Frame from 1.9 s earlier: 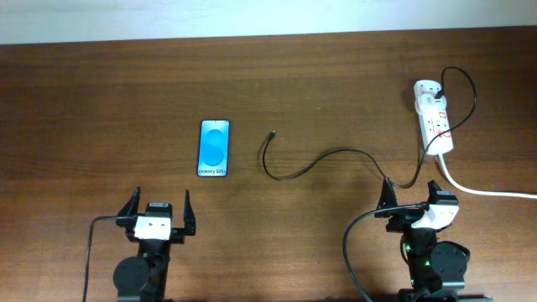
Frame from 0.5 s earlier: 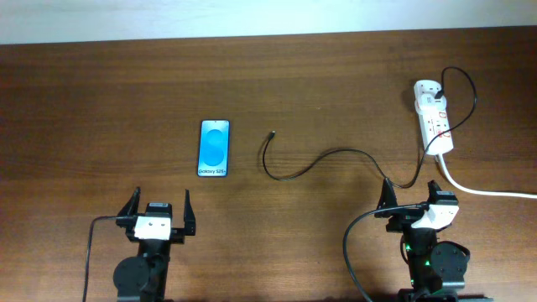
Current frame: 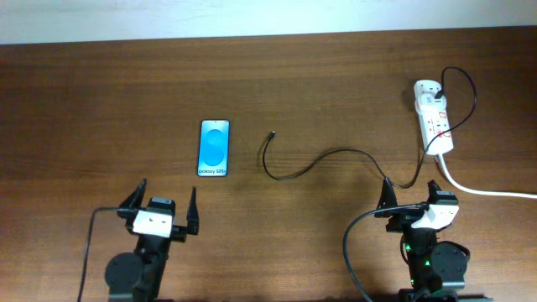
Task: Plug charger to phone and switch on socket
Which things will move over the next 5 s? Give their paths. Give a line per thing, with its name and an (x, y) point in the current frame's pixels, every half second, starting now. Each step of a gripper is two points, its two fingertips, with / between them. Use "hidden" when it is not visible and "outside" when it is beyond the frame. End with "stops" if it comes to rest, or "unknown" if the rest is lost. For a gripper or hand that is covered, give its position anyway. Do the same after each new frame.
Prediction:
blue-screen Galaxy smartphone: (214, 148) (214, 148) (214, 148) (214, 148) (214, 148) (212, 148) (224, 127) (246, 121) (255, 124) (255, 120) (230, 135)
robot's left gripper: (145, 183)/(192, 189) (183, 124)/(219, 133) (193, 133)/(228, 130) (198, 142)/(233, 143) (197, 144)/(232, 145) (201, 147)/(227, 148) (205, 119)/(233, 119) (239, 119)/(262, 106) (247, 134)/(262, 106) (254, 131)/(265, 99) (221, 145)/(236, 120)

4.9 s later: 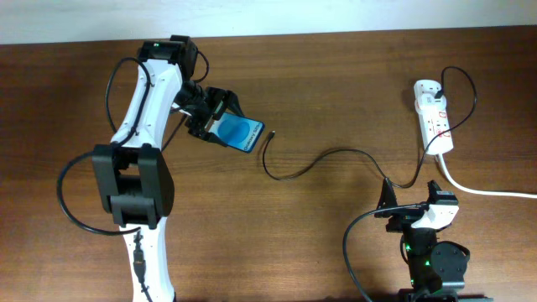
blue-screen Galaxy smartphone: (235, 132) (211, 148) (225, 137) (245, 138) (266, 139) (278, 139) (279, 142) (308, 102) (314, 65) (288, 69) (289, 69)
robot's left gripper: (228, 143)/(243, 117) (196, 158)/(214, 136) (211, 145)/(231, 124) (239, 135)/(253, 109) (263, 146)/(279, 121) (268, 148)/(283, 123) (275, 139)/(281, 129) (284, 90)/(291, 79) (278, 67)/(281, 53) (288, 54)/(290, 48) (291, 51)/(291, 49)
robot's right gripper: (387, 179)/(429, 181) (385, 180)/(427, 181) (358, 163)/(394, 151) (316, 121)/(326, 131) (279, 130)/(289, 136) (280, 137)/(288, 142) (280, 142)/(280, 143) (316, 109)/(316, 109) (317, 68)/(317, 69) (288, 73)/(288, 73) (289, 71)/(289, 71)

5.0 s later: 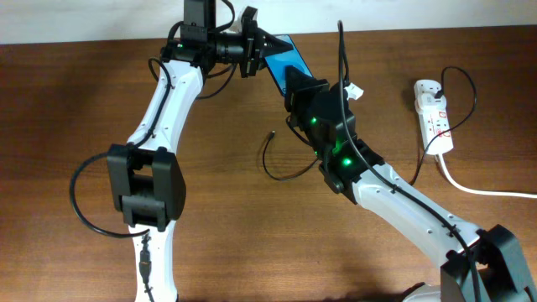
blue-screen Galaxy smartphone: (289, 69) (286, 67) (231, 85) (228, 91) (217, 96) (216, 98) (219, 95) (221, 91) (223, 88) (226, 89) (228, 90)
black charger cable: (373, 156) (373, 156) (373, 156) (373, 156) (373, 156) (373, 156) (365, 154) (357, 152) (349, 149) (351, 150) (354, 151)
robot's left gripper: (291, 51)/(291, 49) (284, 48)/(285, 46) (235, 65)/(235, 64) (238, 86)/(238, 84) (220, 79)/(220, 78) (219, 82)/(219, 81) (219, 85)/(220, 84) (222, 69)/(222, 68) (228, 67)/(228, 66) (224, 66)/(223, 65) (237, 69)/(237, 68)
robot's right gripper: (289, 71)/(289, 71) (290, 61)/(290, 74) (320, 110)/(347, 133) (297, 116)/(327, 133) (275, 128)/(291, 138) (257, 142)/(266, 147) (264, 141)/(264, 141) (290, 137)/(290, 137) (227, 152)/(227, 152) (246, 154)/(246, 154) (244, 159)/(244, 159)

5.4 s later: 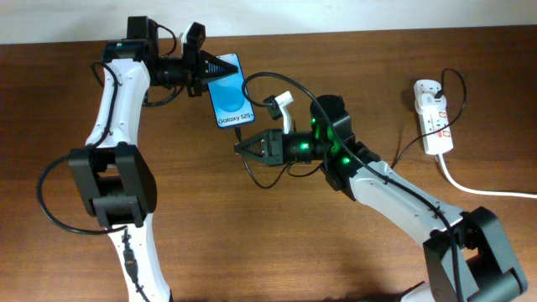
blue-screen Galaxy smartphone: (230, 91) (232, 91) (233, 91) (223, 91) (229, 130) (234, 137) (231, 147) stops
black charger cable: (356, 151) (357, 151) (357, 151) (355, 151) (353, 166) (355, 168) stops
robot's left gripper: (236, 70)/(236, 70) (236, 70)/(236, 69) (244, 73)/(244, 72) (228, 70)/(228, 70) (232, 119)/(233, 118) (241, 122)/(242, 122) (236, 133)/(237, 133) (229, 137)/(241, 134) (215, 139)/(234, 137) (186, 64)/(217, 62) (138, 89)/(187, 86)
robot's right gripper: (238, 148)/(238, 148) (239, 150)/(239, 150) (243, 149)/(243, 149) (244, 144)/(248, 144) (282, 131)/(306, 136) (289, 122)/(325, 126) (291, 121)/(328, 125) (292, 121)/(328, 125) (292, 122)/(328, 126) (295, 124)/(332, 124) (309, 117)/(349, 114)

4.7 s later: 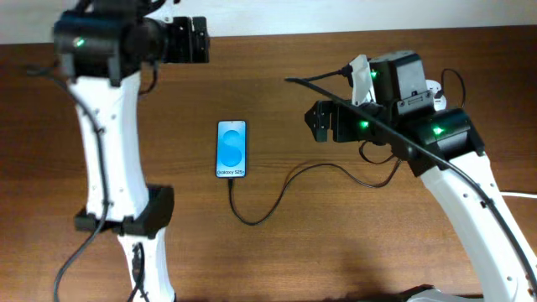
robot's left gripper: (165, 45)/(208, 43) (153, 108)/(196, 103) (166, 129)/(208, 124) stops
robot's right gripper: (307, 117)/(348, 114) (313, 115)/(355, 111) (314, 115)/(356, 111) (348, 101)/(393, 85) (370, 178)/(416, 165) (366, 187)/(409, 176) (371, 185)/(415, 177) (442, 108)/(488, 115) (517, 91)/outside (475, 106)/(503, 125) (453, 109)/(482, 126)

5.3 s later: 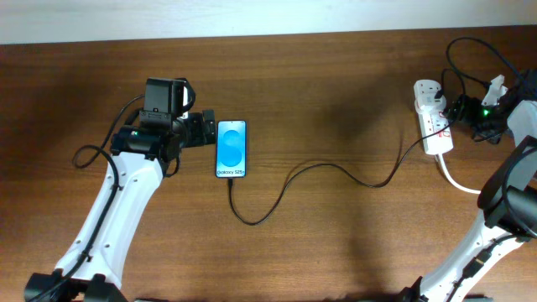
robot's left gripper: (166, 129)/(207, 124) (166, 129)/(207, 124) (166, 129)/(207, 124) (166, 129)/(207, 124) (166, 129)/(207, 124) (166, 129)/(207, 124) (166, 129)/(207, 124) (166, 129)/(207, 125) (142, 170)/(187, 169) (145, 191)/(189, 191) (145, 191)/(189, 191)
robot's right gripper: (445, 110)/(475, 126) (445, 111)/(474, 128) (447, 108)/(478, 124) (460, 18)/(511, 25) (367, 153)/(417, 150) (406, 139)/(459, 141) (377, 181)/(419, 179) stops

